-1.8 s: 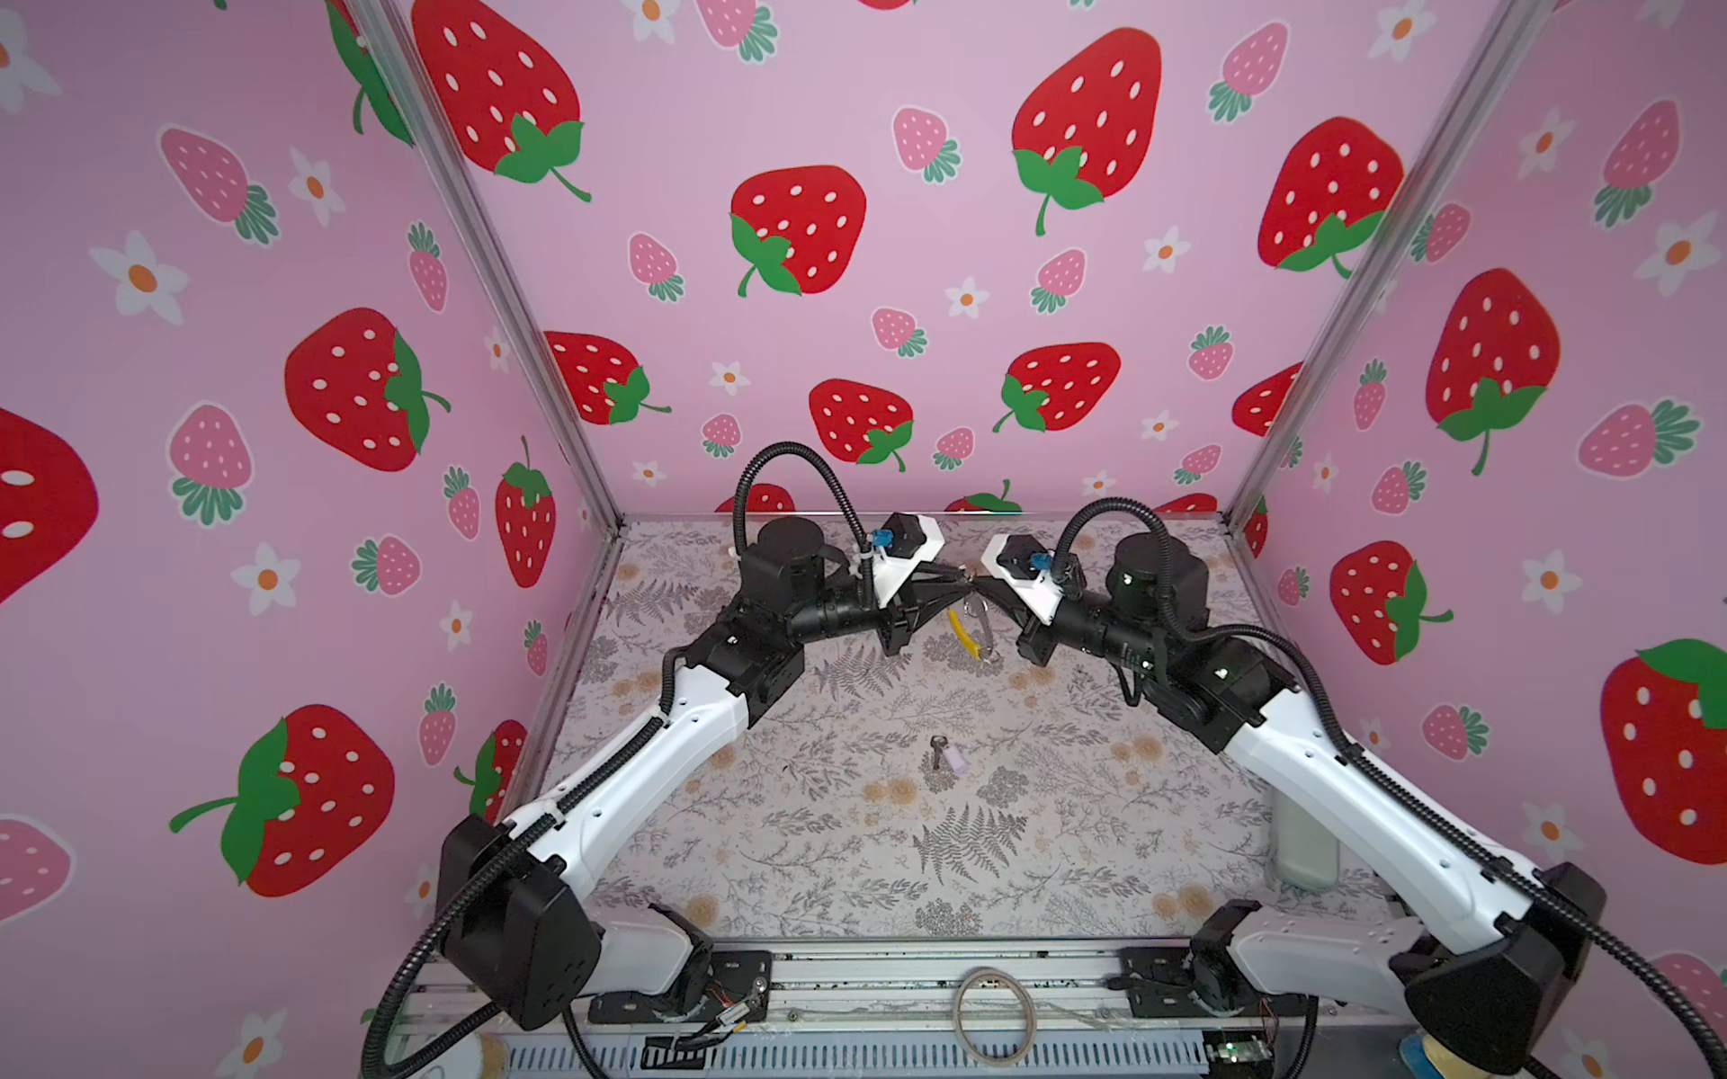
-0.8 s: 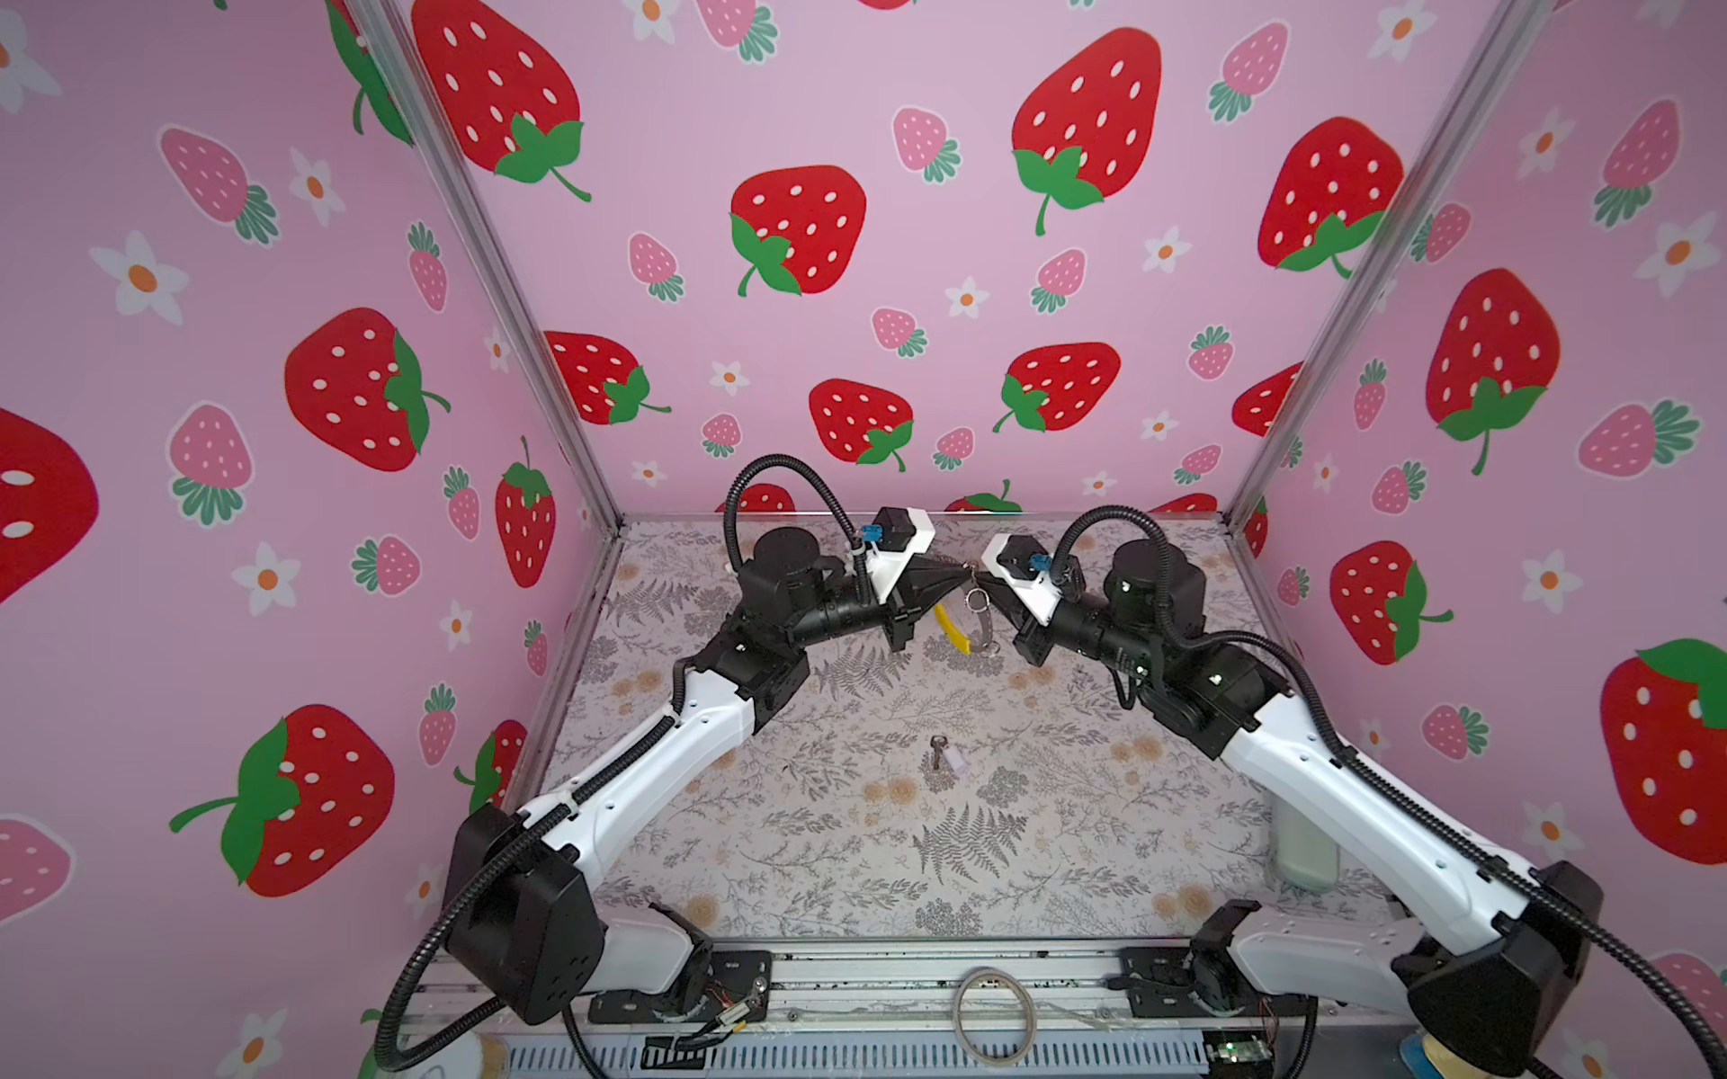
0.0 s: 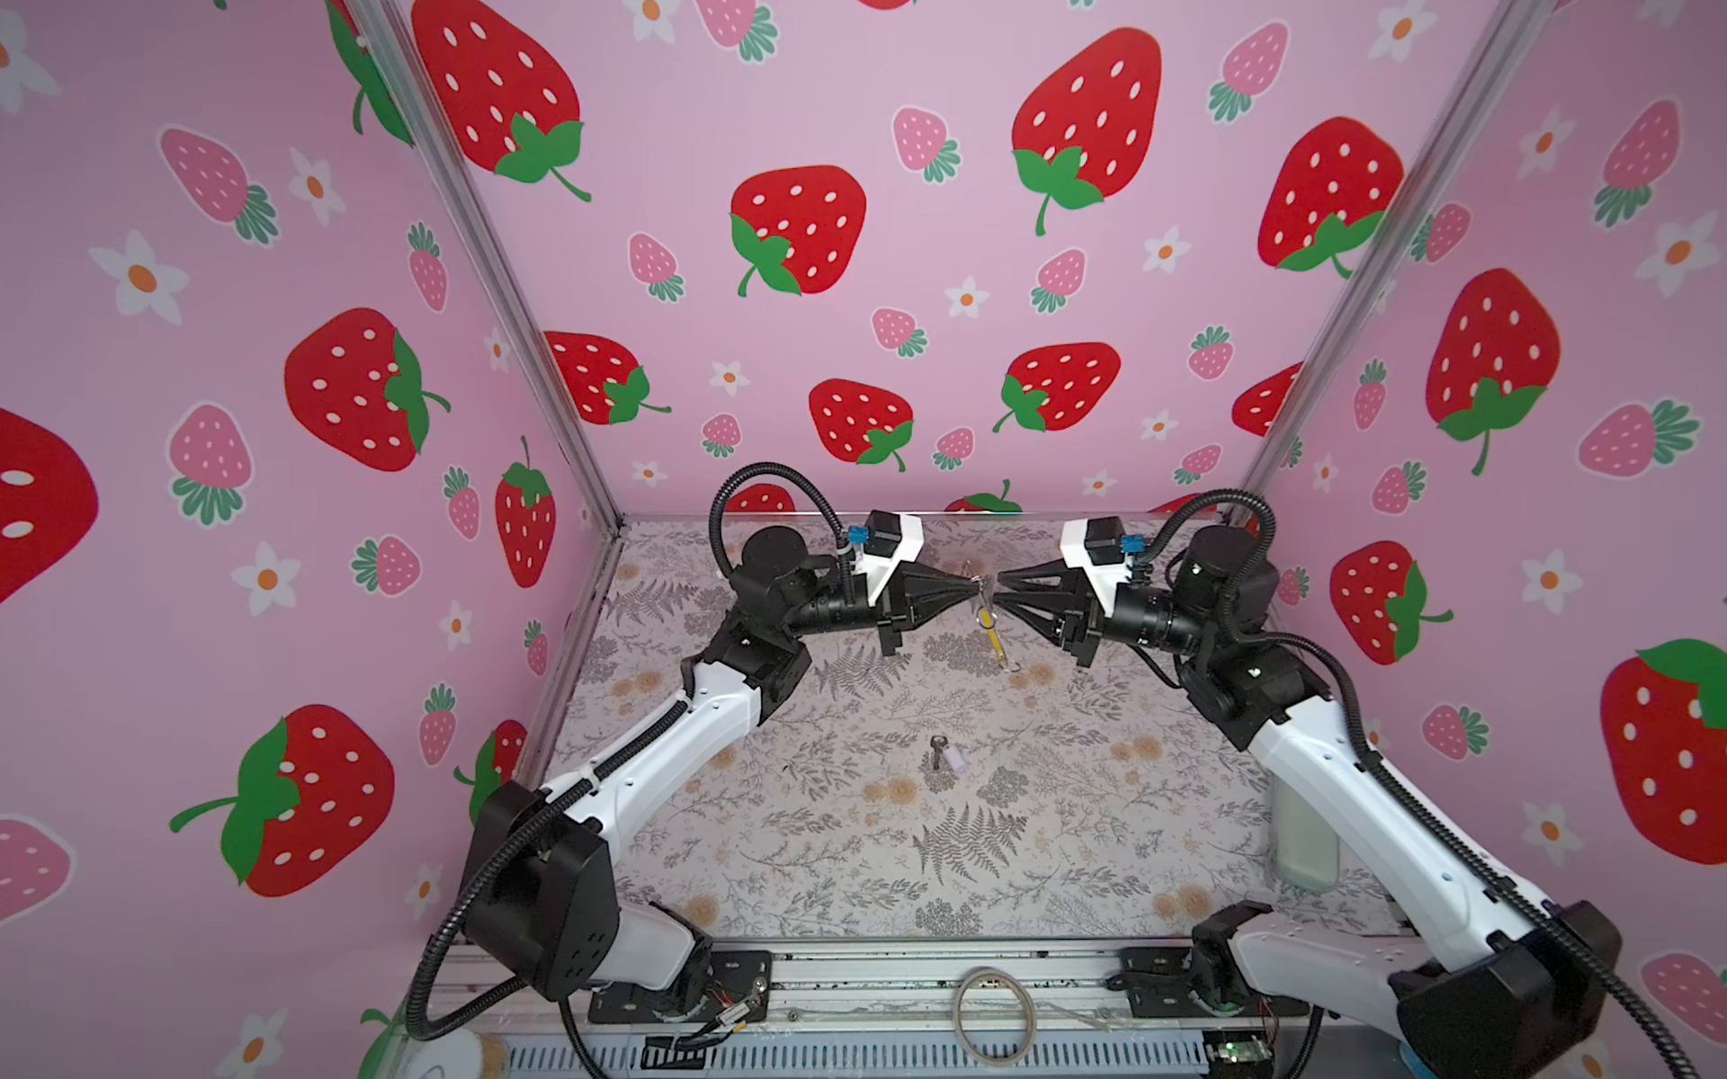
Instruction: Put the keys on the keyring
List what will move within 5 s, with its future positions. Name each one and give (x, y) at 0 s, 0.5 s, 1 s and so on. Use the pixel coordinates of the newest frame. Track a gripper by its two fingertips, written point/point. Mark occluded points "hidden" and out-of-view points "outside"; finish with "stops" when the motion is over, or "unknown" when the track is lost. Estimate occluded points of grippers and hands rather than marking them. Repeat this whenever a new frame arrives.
large metal keyring with yellow sleeve: (988, 623) (990, 634) (982, 642) (976, 644) (970, 643) (966, 636) (964, 643) (952, 649) (950, 650) (954, 640) (958, 630)
robot's right gripper: (995, 594)/(1000, 577) (991, 593)/(994, 582) (986, 593)/(988, 585) (984, 595)/(985, 592) (985, 595)/(985, 595) (977, 594)/(977, 594) (968, 599)/(968, 599) (964, 607)/(964, 607) (963, 609)/(963, 609) (962, 611)/(965, 603) (972, 616)/(979, 597)

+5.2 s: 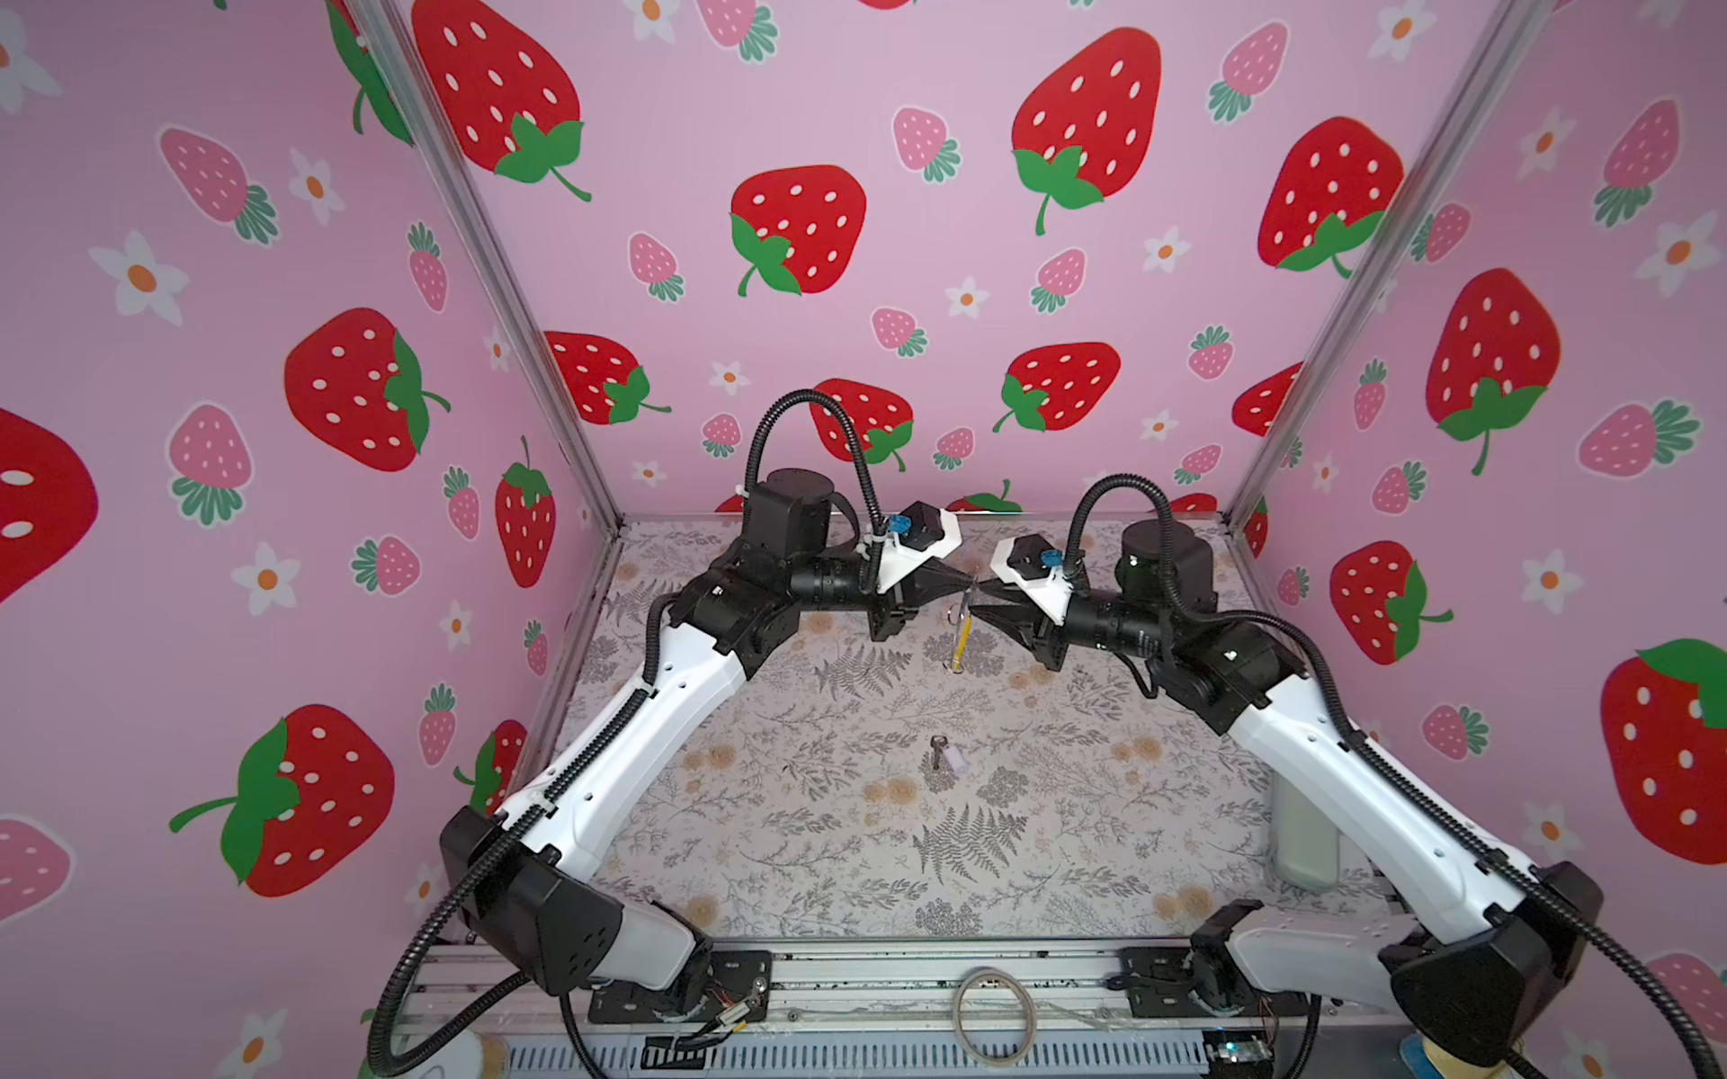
large metal keyring with yellow sleeve: (963, 629) (964, 624) (965, 620) (970, 613) (977, 604) (978, 599) (985, 596) (981, 588) (971, 577) (966, 572) (971, 558)
robot's left gripper: (970, 582)/(970, 582) (976, 579)/(976, 579) (980, 577)/(980, 577) (981, 564)/(981, 564) (979, 553)/(979, 553) (983, 543)/(983, 543) (986, 544)/(986, 544) (990, 535)/(990, 535) (982, 520)/(982, 520) (987, 510)/(987, 510) (970, 507)/(970, 507)
robot's right gripper: (971, 608)/(979, 589) (968, 607)/(977, 583) (969, 592)/(980, 570) (975, 583)/(980, 573) (979, 574)/(979, 574) (976, 578)/(990, 554) (983, 565)/(984, 563) (982, 563)/(982, 562) (982, 555)/(982, 553) (984, 551)/(985, 550) (991, 565)/(1011, 545)

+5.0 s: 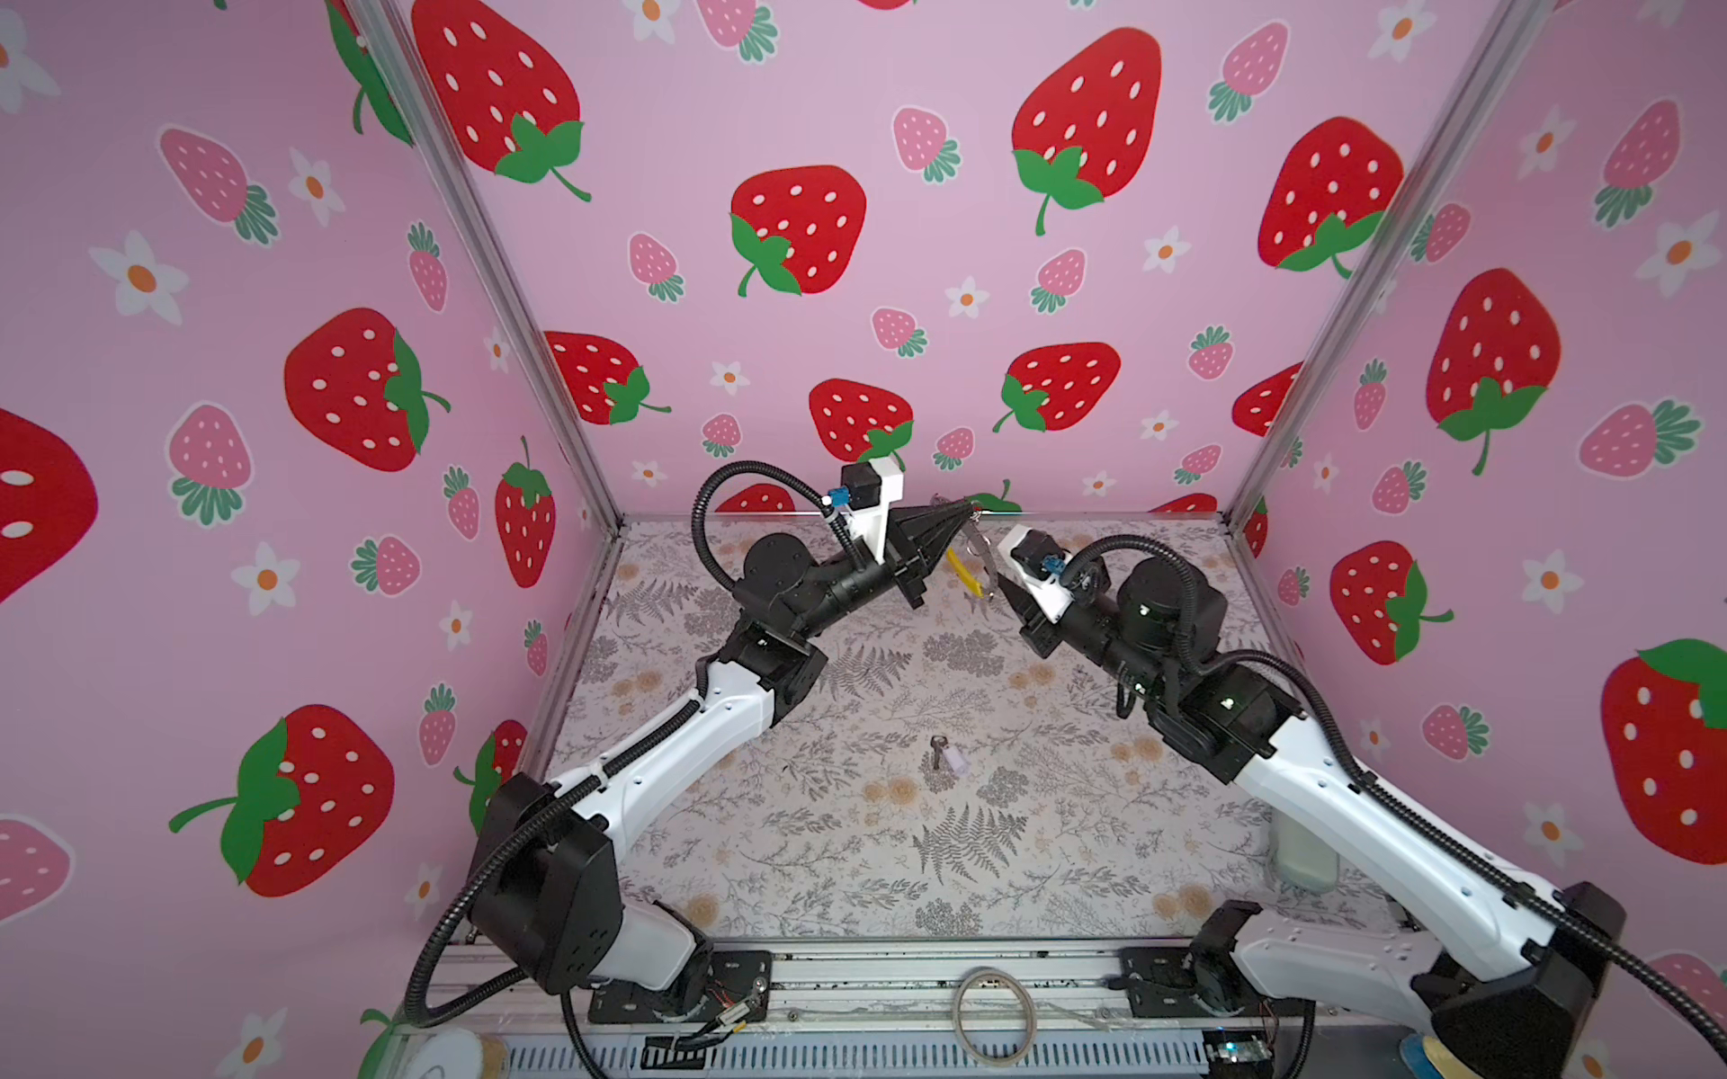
large metal keyring with yellow sleeve: (971, 558) (978, 565) (988, 575) (985, 585) (990, 591) (980, 600) (967, 610) (952, 620) (947, 625) (955, 623) (963, 627)
robot's left gripper: (970, 507)/(970, 507) (977, 511)/(977, 511) (986, 520)/(986, 520) (996, 533)/(996, 533) (994, 538)/(994, 538) (991, 541)/(992, 544) (976, 551)/(980, 569) (960, 569)/(964, 587) (959, 576)/(963, 593) stops
robot's right gripper: (991, 565)/(1011, 545) (1037, 540)/(1054, 524) (1004, 545)/(1014, 532) (997, 545)/(1003, 537) (998, 546)/(998, 544) (996, 549)/(997, 548) (985, 569)/(985, 569) (976, 574)/(976, 574) (963, 590)/(963, 590) (962, 592)/(962, 592) (973, 598)/(986, 573)

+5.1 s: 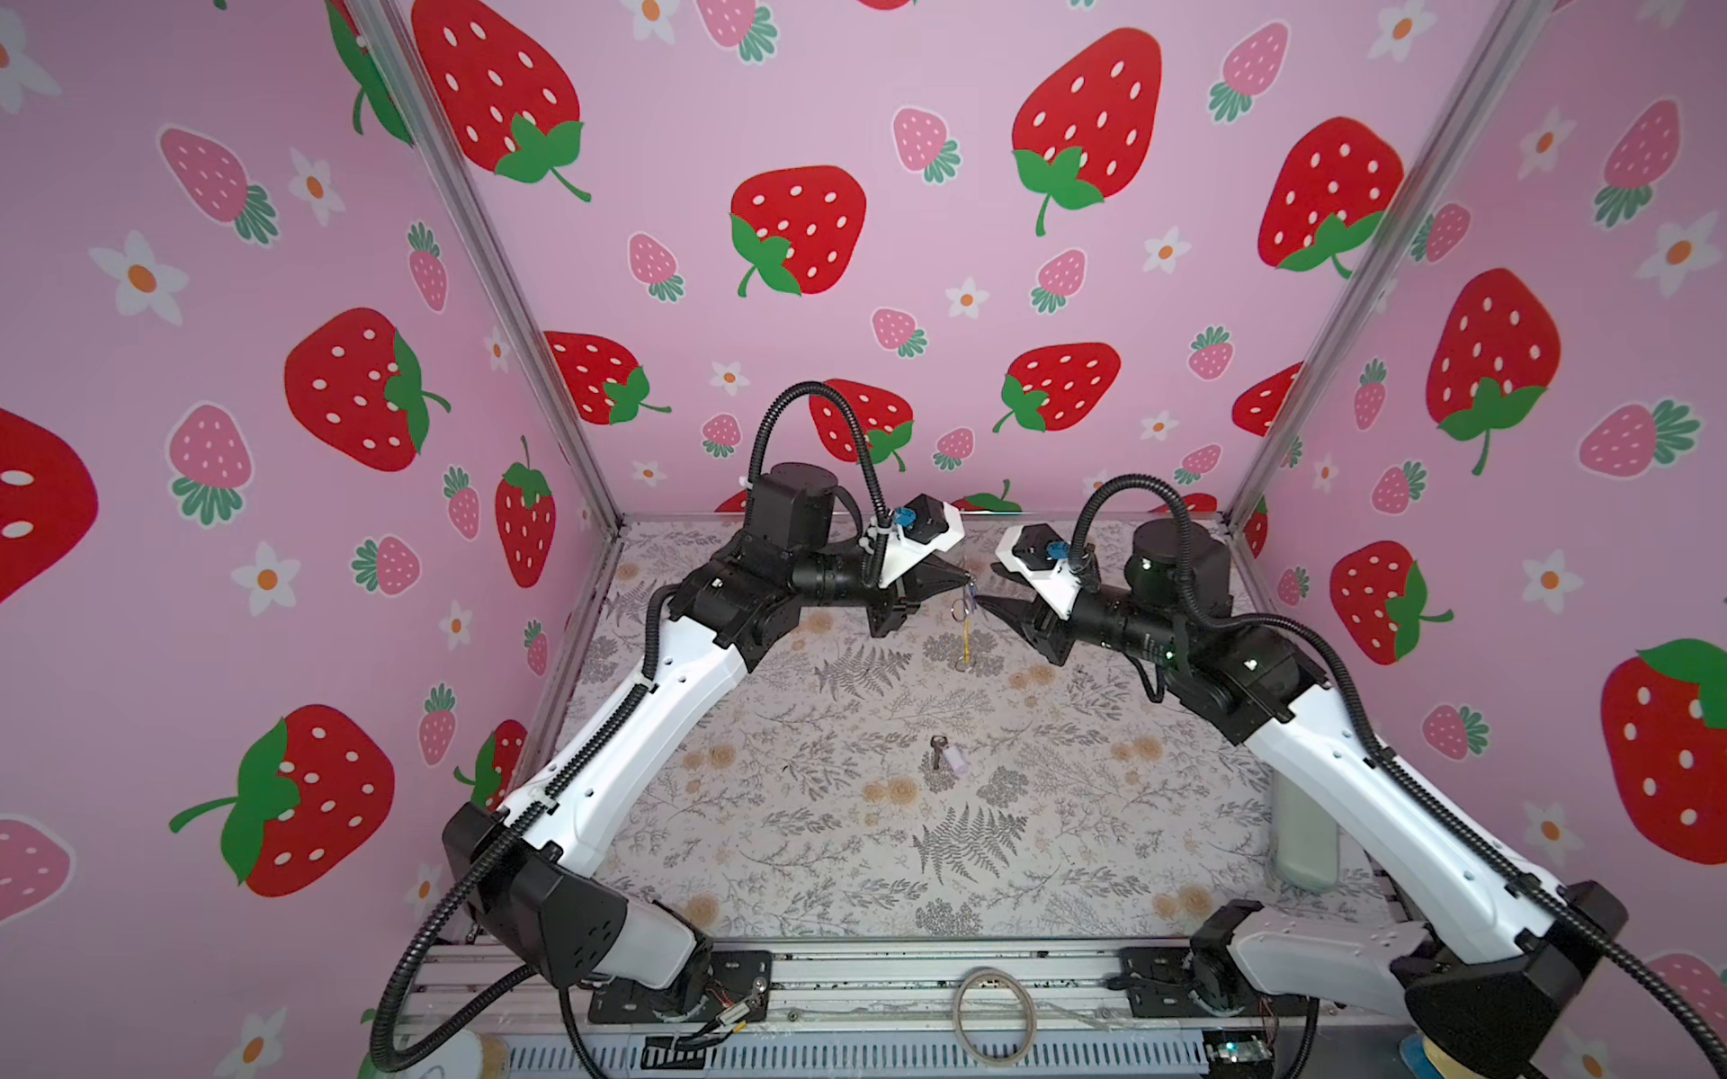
large metal keyring with yellow sleeve: (963, 629) (969, 615) (974, 602) (976, 588) (968, 579) (964, 588) (946, 617) (922, 658) hidden hidden (847, 705)
robot's left gripper: (967, 578)/(967, 578) (976, 553)/(976, 553) (981, 549)/(981, 549) (982, 539)/(982, 539) (980, 521)/(980, 521) (974, 531)/(974, 531) (960, 568)/(960, 568) (903, 599)/(912, 610) (790, 600)/(810, 609) (768, 609)/(789, 615) (773, 620)/(794, 625)
robot's right gripper: (978, 596)/(993, 569) (979, 579)/(996, 551) (982, 561)/(988, 551) (983, 556)/(985, 554) (982, 551)/(984, 550) (991, 553)/(992, 551) (989, 575)/(990, 574) (940, 609)/(941, 608) (885, 666)/(885, 665) (843, 663)/(844, 661) (899, 686)/(899, 684)

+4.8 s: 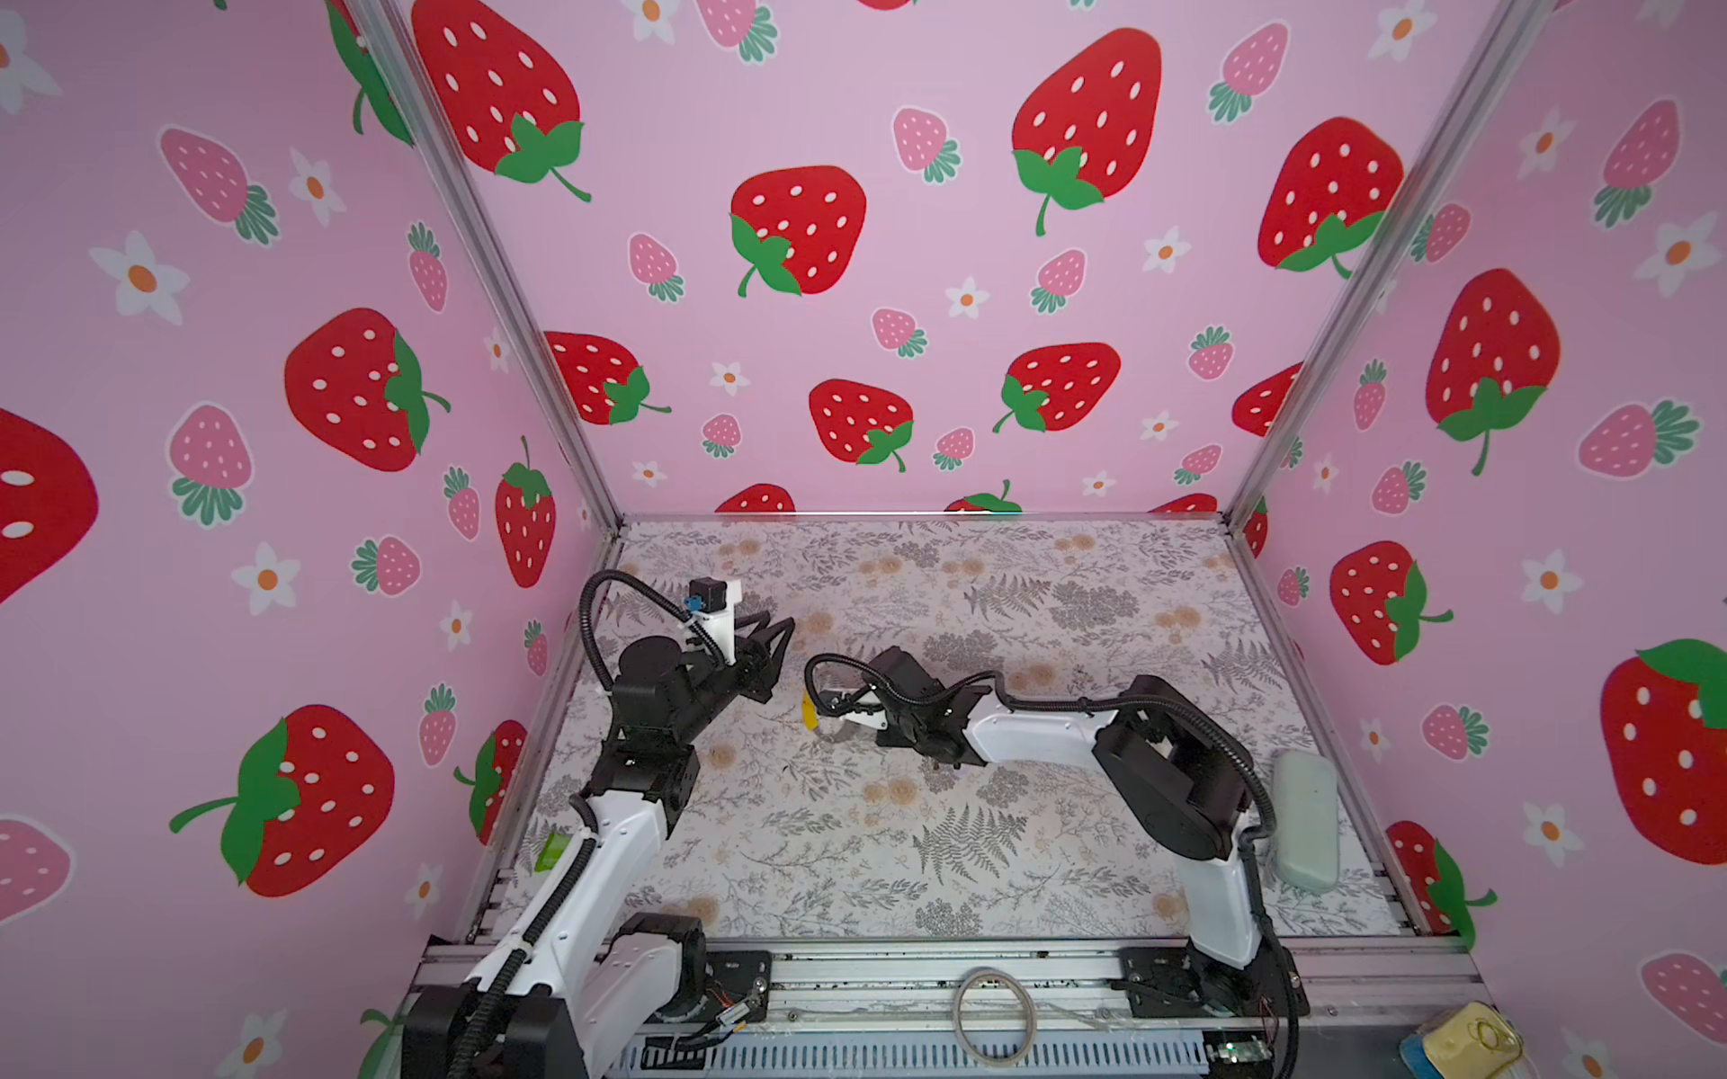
large metal keyring with yellow sleeve: (831, 712) (859, 699) stops
robot's left gripper: (769, 616)/(790, 622) (784, 634)/(804, 639) (794, 640)/(815, 646) (808, 644)/(828, 652) (811, 647)/(830, 655) (811, 647)/(831, 655) (823, 673)/(842, 681) (831, 677)/(850, 682) (825, 667)/(845, 673) stops
robot's right gripper: (882, 692)/(882, 691) (919, 686)/(920, 682) (941, 689)/(946, 671) (912, 631)/(922, 615) (890, 646)/(898, 639) (886, 651)/(894, 648) (901, 665)/(909, 661) (908, 700)/(914, 695) (894, 718)/(902, 716) stops

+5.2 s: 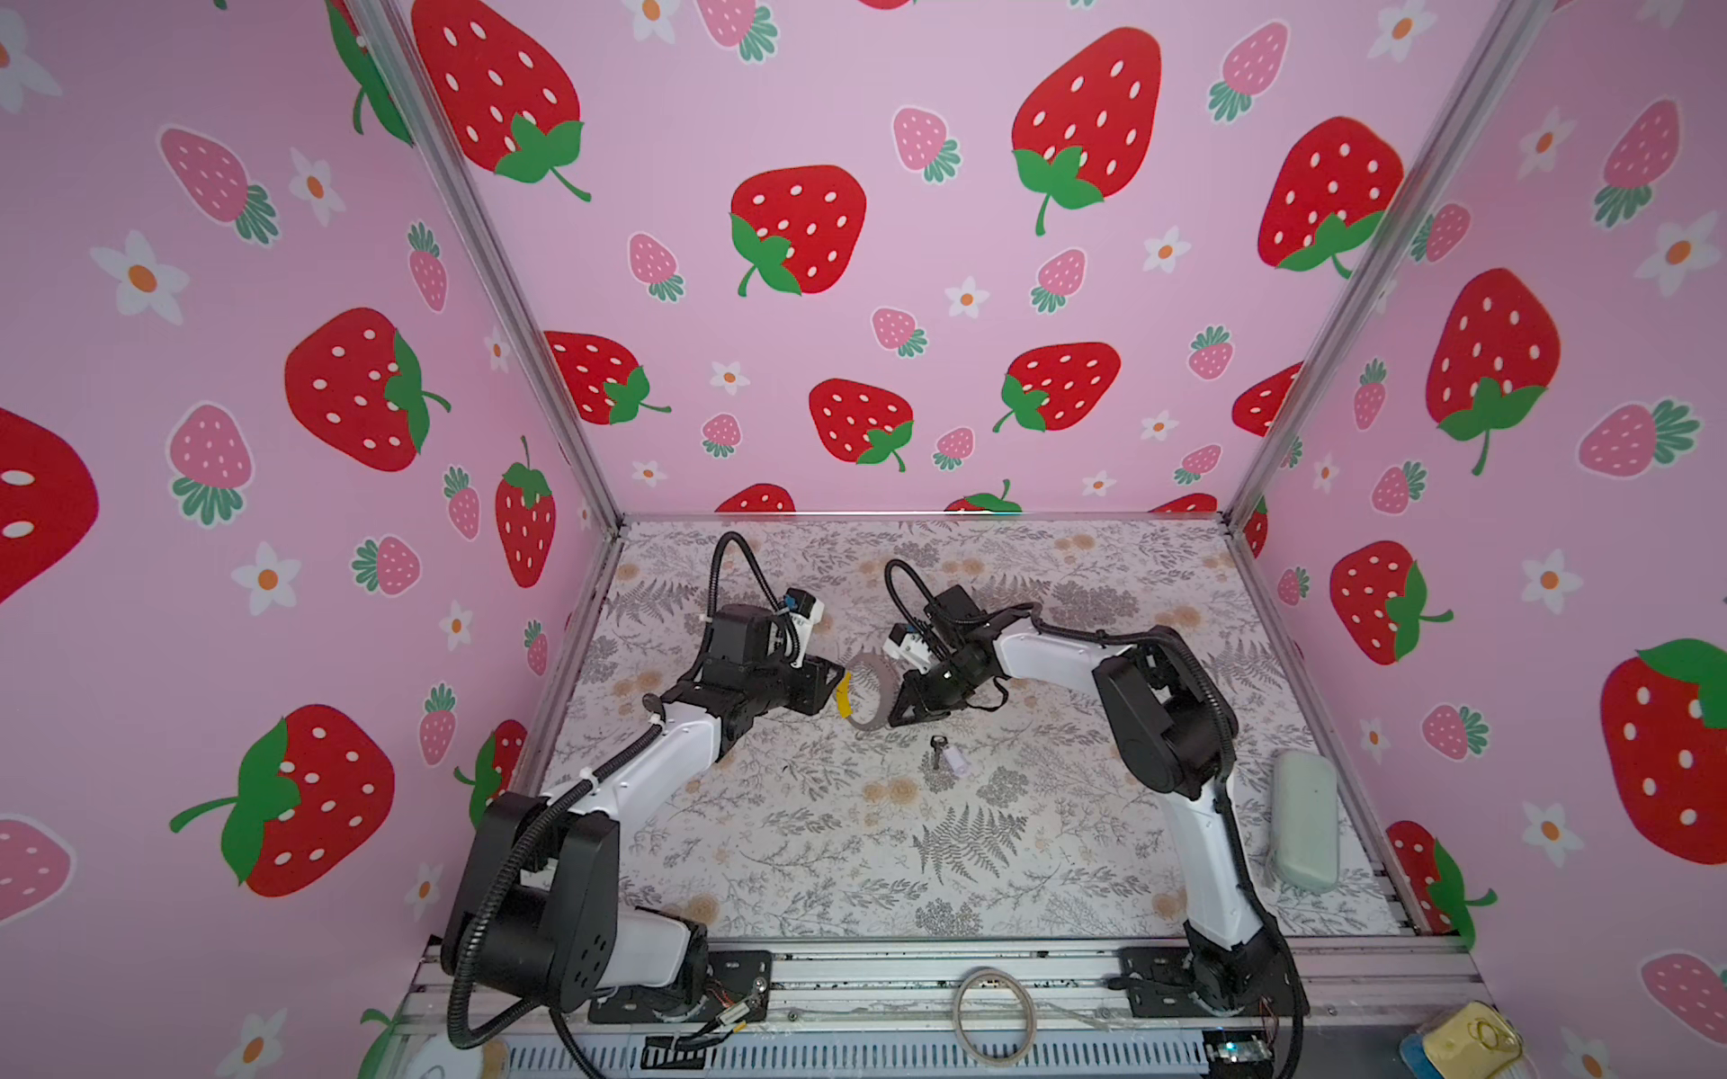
key with blue head: hidden hidden (912, 701) (915, 712) (908, 722) (902, 728) (910, 715) (919, 716) (924, 733) (915, 736) (911, 741)
robot's left gripper: (821, 666)/(842, 672) (835, 664)/(854, 678) (875, 710)/(885, 736) (888, 702)/(894, 722) (886, 683)/(892, 703) (884, 675)/(890, 692) (891, 673)/(895, 687) stops
robot's right gripper: (891, 723)/(894, 723) (891, 719)/(892, 719) (898, 689)/(899, 689) (896, 671)/(897, 672) (897, 668)/(898, 669) (898, 671)/(899, 672) (899, 670)/(900, 671) (899, 674)/(900, 675) (897, 676)/(901, 681) (909, 653)/(917, 663) (970, 625)/(975, 619)

